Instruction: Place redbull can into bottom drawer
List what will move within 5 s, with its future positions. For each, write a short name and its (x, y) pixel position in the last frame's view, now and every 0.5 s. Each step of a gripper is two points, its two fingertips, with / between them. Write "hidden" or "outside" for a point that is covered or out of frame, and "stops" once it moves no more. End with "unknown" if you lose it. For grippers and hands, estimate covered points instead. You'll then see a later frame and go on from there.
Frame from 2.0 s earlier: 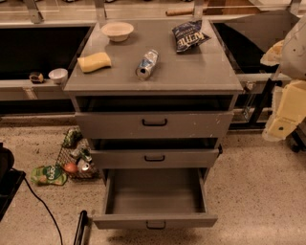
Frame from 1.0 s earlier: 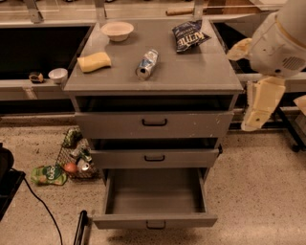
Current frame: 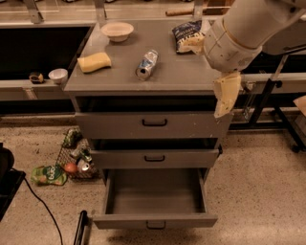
robot gripper with yellow fingers: (181, 46)/(217, 117) (176, 46)/(214, 113) (166, 44)/(212, 101) (163, 40)/(215, 85) (161, 36)/(213, 77) (156, 41)/(209, 74) (150, 43)/(202, 70) (145, 42)/(195, 67) (141, 41)/(189, 66) (137, 43)/(185, 65) (133, 45)/(181, 65)

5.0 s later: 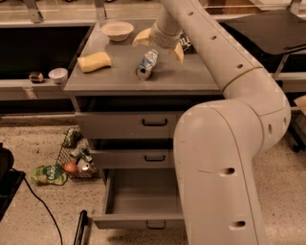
Red Bull can: (147, 64) (147, 64) (147, 64) (147, 64) (148, 66) (153, 61) (157, 56) (162, 67) (164, 73) (159, 87) (157, 107)
robot gripper with yellow fingers: (133, 45)/(181, 65) (129, 49)/(177, 67) (127, 52)/(175, 69) (134, 58)/(168, 69) (140, 62)/(159, 67) (145, 55)/(164, 63) (151, 48)/(170, 58) (155, 59)/(175, 71) (156, 65)/(176, 77) (150, 77)/(172, 89) (149, 96)/(170, 108)

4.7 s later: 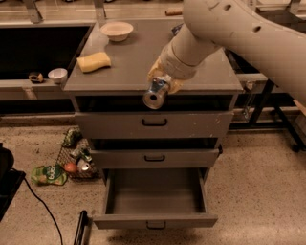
Red Bull can: (157, 92) (157, 114) (157, 137) (159, 155) (167, 166) (174, 176) (175, 181) (174, 186) (175, 193) (177, 197) (177, 196)
robot gripper with yellow fingers: (149, 81)/(170, 93) (149, 103)/(170, 115) (150, 126)/(171, 137) (153, 143)/(172, 155) (162, 155)/(179, 167) (171, 166)/(185, 180) (171, 172)/(182, 186) (170, 178)/(180, 192) (174, 186)/(181, 202) (177, 190)/(182, 206) (178, 190)/(180, 206)

